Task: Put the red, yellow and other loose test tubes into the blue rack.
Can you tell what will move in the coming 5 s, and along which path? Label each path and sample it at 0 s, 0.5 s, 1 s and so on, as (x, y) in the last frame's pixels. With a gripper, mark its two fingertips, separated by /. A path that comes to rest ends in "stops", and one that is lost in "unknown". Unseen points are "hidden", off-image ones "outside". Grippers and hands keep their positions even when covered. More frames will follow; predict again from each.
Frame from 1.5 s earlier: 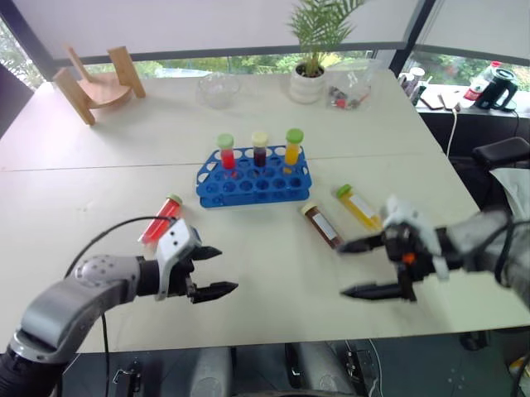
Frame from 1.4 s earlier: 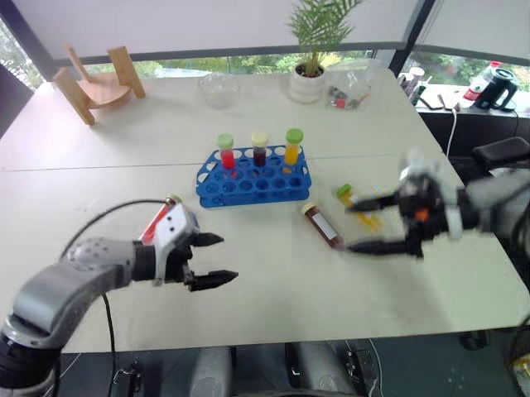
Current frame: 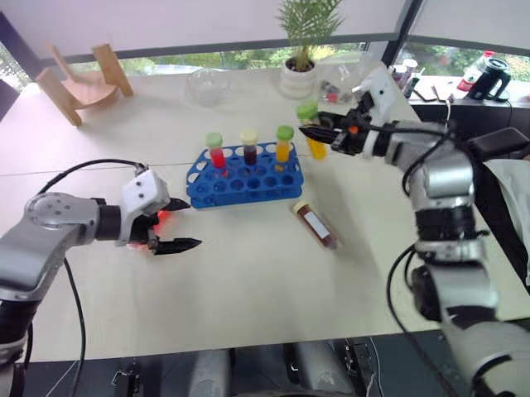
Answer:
yellow test tube with green cap: (312, 131) (288, 155) (289, 160) (291, 170) (287, 170) (290, 170) (290, 170) hidden hidden hidden (290, 170)
brown test tube with cream cap: (316, 223) (316, 223) (316, 223) (316, 223) (314, 223) (318, 223) (305, 204) (243, 140) (244, 158) (246, 160) (248, 162)
left gripper: (191, 205)/(202, 241) (180, 197)/(189, 231) (181, 199)/(191, 233) (190, 199)/(201, 234) (204, 207)/(213, 244) (211, 207)/(222, 243) (205, 204)/(218, 238) (174, 190)/(188, 221) stops
right gripper: (308, 114)/(298, 128) (298, 138)/(280, 143) (298, 142)/(277, 151) (312, 154)/(284, 176) (332, 202)/(316, 224) (321, 209)/(309, 229) (302, 192)/(292, 207) (250, 127)/(229, 134) (250, 147)/(233, 154) (252, 149)/(235, 157) (254, 151)/(238, 160)

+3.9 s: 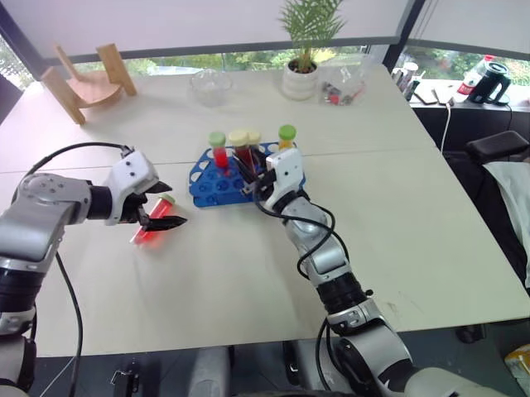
brown test tube with cream cap: (243, 158) (245, 160) (247, 162) (250, 165) (253, 169) (257, 174) (260, 173) (265, 173) stops
red test tube with green cap: (152, 220) (152, 220) (152, 220) (152, 220) (152, 220) (152, 220) (173, 189) (198, 153) (216, 164) (229, 160) (231, 169)
left gripper: (173, 189)/(187, 219) (174, 189)/(188, 219) (175, 189)/(189, 219) (173, 193)/(186, 219) (172, 199)/(181, 217) (171, 205)/(176, 216) (181, 170)/(187, 176) (197, 128)/(207, 132) (214, 141)/(226, 146) (226, 137)/(239, 144) (223, 144)/(247, 157)
right gripper: (250, 146)/(233, 153) (252, 149)/(235, 156) (254, 151)/(237, 159) (253, 169)/(239, 187) (250, 199)/(242, 234) (248, 228)/(244, 281) (271, 201)/(263, 247) (301, 175)/(286, 212) (298, 173)/(283, 208) (301, 171)/(285, 206) (298, 169)/(282, 204)

